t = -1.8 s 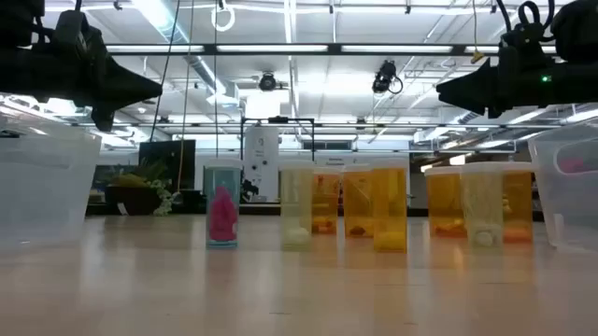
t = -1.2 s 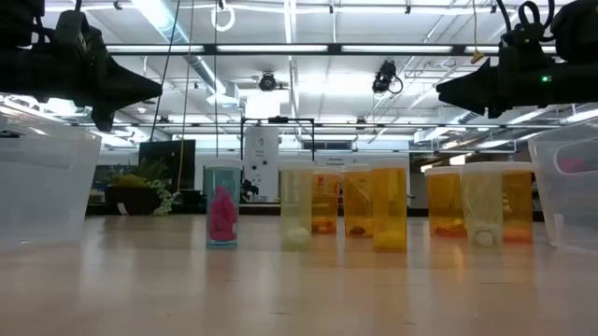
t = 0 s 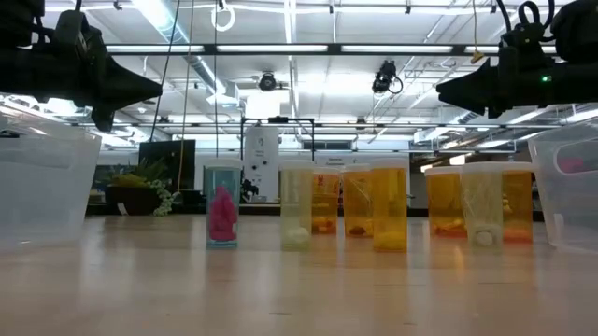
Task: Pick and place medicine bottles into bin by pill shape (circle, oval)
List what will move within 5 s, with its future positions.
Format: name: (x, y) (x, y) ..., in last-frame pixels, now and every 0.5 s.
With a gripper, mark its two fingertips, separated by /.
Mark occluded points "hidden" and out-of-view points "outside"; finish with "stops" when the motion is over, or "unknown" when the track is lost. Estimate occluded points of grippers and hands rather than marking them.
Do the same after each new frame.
robot's left gripper: (162, 91)/(162, 88) (162, 90)/(162, 88) (162, 91)/(162, 88) (162, 91)/(162, 88) (162, 91)/(162, 88) (162, 91)/(162, 88) (162, 81)/(162, 79) (161, 79)/(161, 78) (172, 86)/(170, 83) (201, 94)/(200, 89) (229, 102)/(229, 96)

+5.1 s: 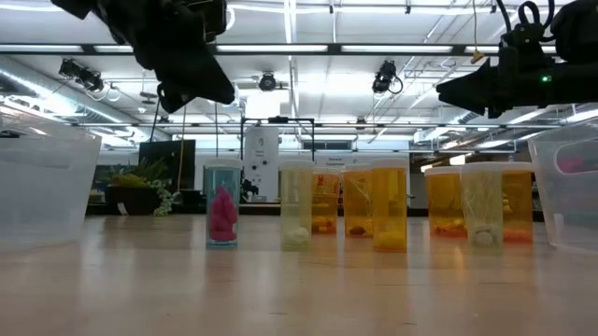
blue bottle with pink contents: (222, 203) (222, 203) (222, 203) (222, 203) (222, 203) (222, 203) (222, 203) (222, 203) (222, 203) (221, 203) (212, 174)
robot's left gripper: (234, 99)/(234, 93) (226, 104)/(229, 91) (218, 113)/(232, 80) (242, 130)/(261, 97) (242, 131)/(257, 107) (243, 157)/(255, 140) (228, 185)/(231, 179) (221, 214)/(222, 219) (220, 233)/(222, 241) (219, 239)/(220, 245) (209, 213)/(210, 214)
robot's right gripper: (436, 90)/(438, 98) (436, 90)/(438, 98) (436, 90)/(438, 98) (436, 90)/(438, 99) (436, 90)/(438, 99) (435, 95)/(438, 103) (435, 99)/(437, 107) stops

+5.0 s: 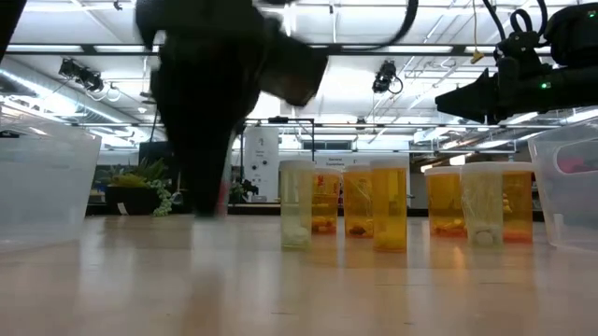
blue bottle with pink contents: (212, 174) (129, 88) (54, 37) hidden hidden hidden hidden hidden hidden hidden hidden
robot's left gripper: (209, 213)/(210, 214) (145, 117)/(138, 108) (42, 86)/(26, 79) outside outside outside outside outside outside outside outside

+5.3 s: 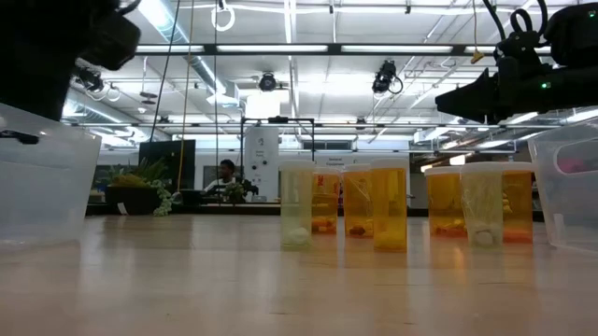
pale yellow pill bottle: (297, 205) (297, 205) (297, 205) (297, 205) (297, 205) (297, 205) (297, 205) (296, 205) (282, 183) (202, 137) (133, 86)
robot's left gripper: (35, 144)/(57, 128) (128, 114)/(146, 95) (207, 129)/(226, 113) (264, 129)/(284, 114) (320, 146)/(339, 135) (323, 158)/(343, 149) (315, 183)/(326, 186) (305, 189)/(312, 190) (304, 180)/(311, 179) (221, 128)/(224, 121) (139, 68)/(137, 58)

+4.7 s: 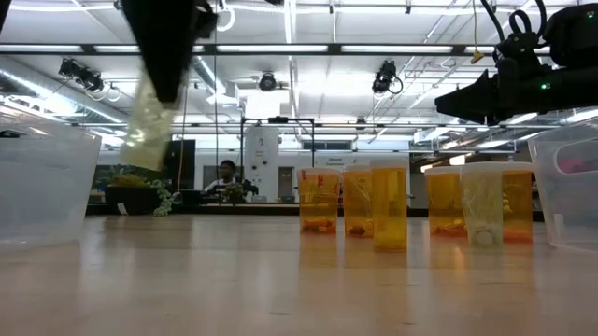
pale yellow pill bottle: (154, 117) (119, 65) (84, 13) (44, 40) hidden hidden hidden hidden hidden hidden hidden
robot's left gripper: (170, 110)/(167, 104) (121, 40)/(120, 31) (96, 2)/outside (72, 40)/(67, 35) outside outside outside outside (3, 130)/outside (101, 93)/(108, 89) (271, 105)/(289, 88)

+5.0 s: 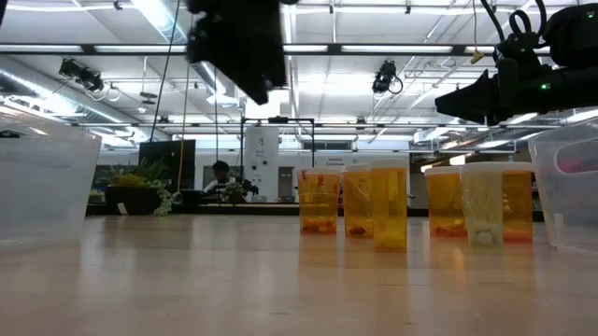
slim amber pill bottle: (390, 205) (390, 205) (390, 205) (390, 205) (387, 203) (373, 190) (218, 208) (98, 227) (83, 234) (74, 238) (71, 238)
robot's left gripper: (271, 105)/(289, 88) (365, 131)/(388, 113) (410, 156)/(436, 145) (401, 170)/(427, 163) (397, 184)/(418, 180) (391, 179)/(409, 173) (286, 145)/(299, 130) (146, 134)/(144, 129) (136, 135)/(131, 134) (97, 211)/(77, 234) (68, 249)/(34, 281)

